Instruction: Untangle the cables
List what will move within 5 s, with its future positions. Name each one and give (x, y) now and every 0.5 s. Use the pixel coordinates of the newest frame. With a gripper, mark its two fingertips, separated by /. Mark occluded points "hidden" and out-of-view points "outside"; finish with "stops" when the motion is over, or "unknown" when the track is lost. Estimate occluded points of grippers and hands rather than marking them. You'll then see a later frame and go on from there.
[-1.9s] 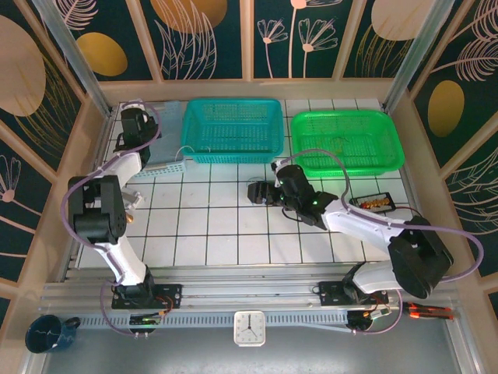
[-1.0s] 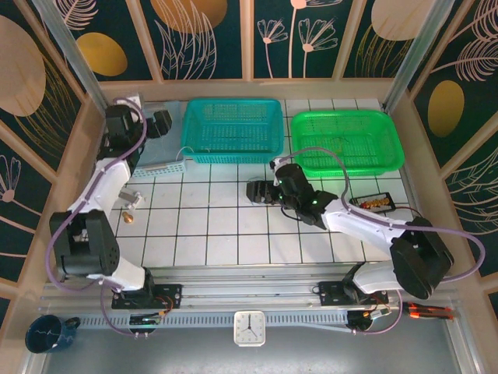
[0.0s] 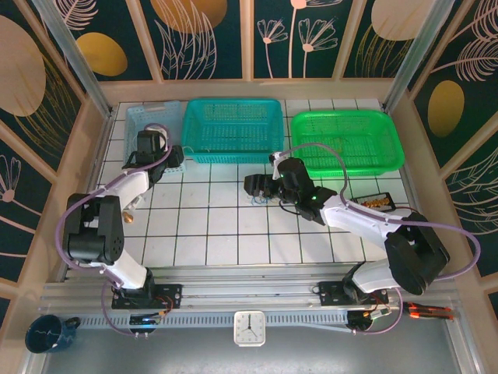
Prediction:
robot's left gripper: (167, 153)/(178, 151) (169, 153)/(178, 152) (175, 154)/(176, 154) (173, 154)/(173, 154) (164, 146)/(170, 145) (166, 151)/(176, 151) (167, 155)/(175, 155) (163, 151)/(174, 150) (167, 150)/(174, 150) (165, 147)/(171, 146) (163, 120)/(178, 118)

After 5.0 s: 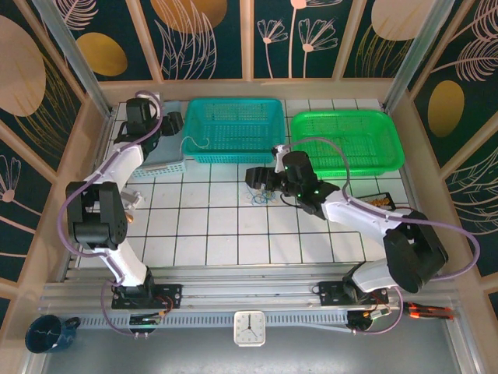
robot's left gripper: (162, 119)/(178, 117) (177, 135)/(189, 134) (177, 137)/(187, 136) (179, 138)/(186, 137) (182, 138)/(184, 137) (182, 133)/(183, 133) (182, 137)/(183, 137) (178, 139)/(184, 139) (177, 139)/(184, 138) (171, 139)/(183, 138) (178, 146)/(186, 146)
robot's right gripper: (248, 173)/(266, 173) (247, 174)/(265, 174) (247, 174)/(265, 174) (247, 174)/(265, 174) (247, 174)/(265, 174) (247, 174)/(265, 174) (243, 146)/(260, 148) (239, 141)/(255, 144) stops

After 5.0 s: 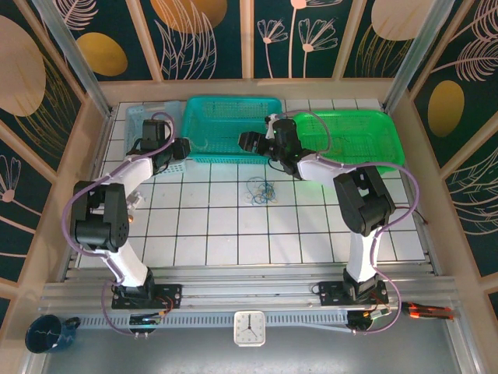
robot's right gripper: (241, 139)/(257, 143) (241, 140)/(257, 143) (241, 140)/(256, 144) (229, 125)/(243, 128) (204, 131)/(216, 137) (196, 133)/(206, 139) (200, 137)/(200, 137) (203, 131)/(203, 131) (204, 133)/(209, 136) (207, 132)/(216, 139) (207, 129)/(216, 136)

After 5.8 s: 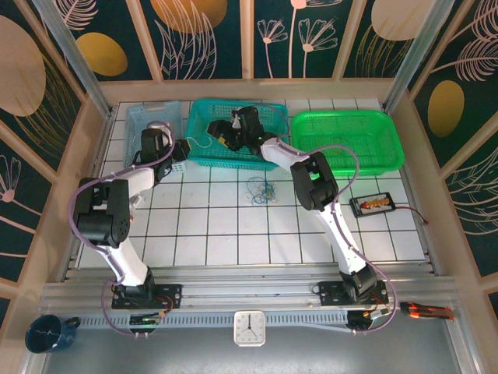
white cable: (195, 143) (195, 144) (196, 144) (201, 140) (195, 132) (191, 137) (191, 137) (190, 136) (191, 142) (194, 147) (195, 148)
robot's left gripper: (184, 145)/(186, 144) (185, 146)/(187, 146) (186, 146)/(187, 145) (174, 141)/(195, 135) (163, 130)/(186, 128) (175, 135)/(197, 141) (185, 138)/(202, 145) (193, 137)/(193, 137) (172, 130)/(172, 130) (170, 130)/(182, 129) (181, 131)/(194, 131)
robot's right gripper: (208, 131)/(219, 140) (204, 135)/(212, 141) (207, 140)/(207, 140) (210, 131)/(210, 131) (204, 118)/(204, 118) (198, 125)/(198, 125) (194, 122)/(194, 122) (193, 125)/(194, 125) (212, 121)/(226, 125) (222, 118)/(237, 123) (222, 117)/(235, 127)

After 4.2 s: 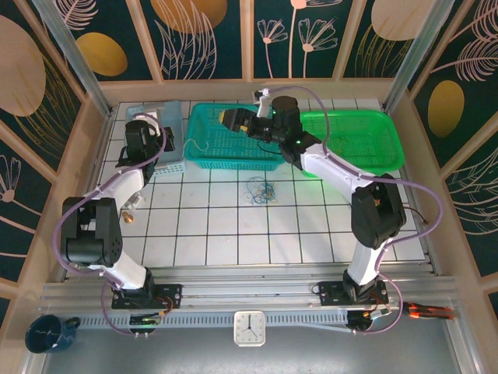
white cable: (192, 146) (195, 147) (195, 148) (196, 149) (199, 148) (201, 146) (204, 144) (206, 140) (206, 139) stops
teal plastic basket: (237, 136) (237, 136) (237, 136) (238, 136) (241, 137) (244, 137) (247, 135) (248, 132) (247, 131) (247, 132) (245, 137)
robot's left gripper: (167, 129)/(168, 129) (178, 127)/(190, 126) (180, 136)/(193, 135) (183, 143)/(194, 142) (189, 141)/(192, 141) (192, 140)/(193, 140) (194, 141)/(194, 141) (194, 137)/(195, 137) (194, 137)/(195, 137) (194, 137)/(195, 137) (187, 137)/(200, 135)
robot's right gripper: (221, 117)/(236, 122) (222, 123)/(236, 129) (221, 105)/(234, 117) (231, 84)/(237, 101) (231, 78)/(234, 95) (225, 98)/(228, 109) (223, 114)/(230, 125) (221, 126)/(229, 136) (213, 129)/(220, 138) (214, 135)/(214, 135) (216, 130)/(216, 130)

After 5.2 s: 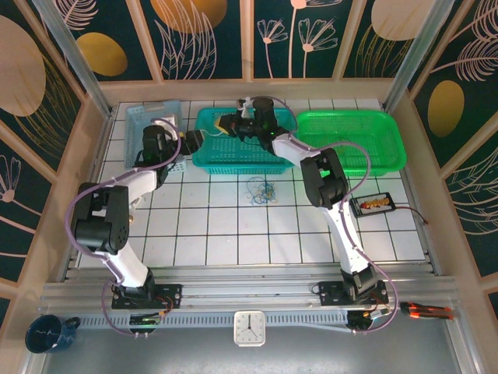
white cable: (210, 134) (206, 130) (202, 126) (200, 128) hidden hidden hidden hidden (155, 146) stops
robot's left gripper: (182, 134)/(198, 132) (178, 124)/(197, 129) (186, 127)/(205, 137) (188, 125)/(204, 133) (200, 129)/(200, 129) (189, 122)/(189, 122) (156, 124)/(156, 124) (141, 132)/(165, 126) (146, 121)/(170, 113) (191, 143)/(213, 139) (205, 159)/(226, 156)
robot's right gripper: (216, 125)/(216, 125) (214, 120)/(214, 121) (204, 113)/(204, 113) (199, 117)/(199, 117) (197, 117)/(197, 117) (207, 107)/(214, 113) (234, 105)/(243, 111) (247, 117)/(258, 122) (259, 150)/(272, 154) (263, 182)/(277, 185) (270, 183)/(279, 185)

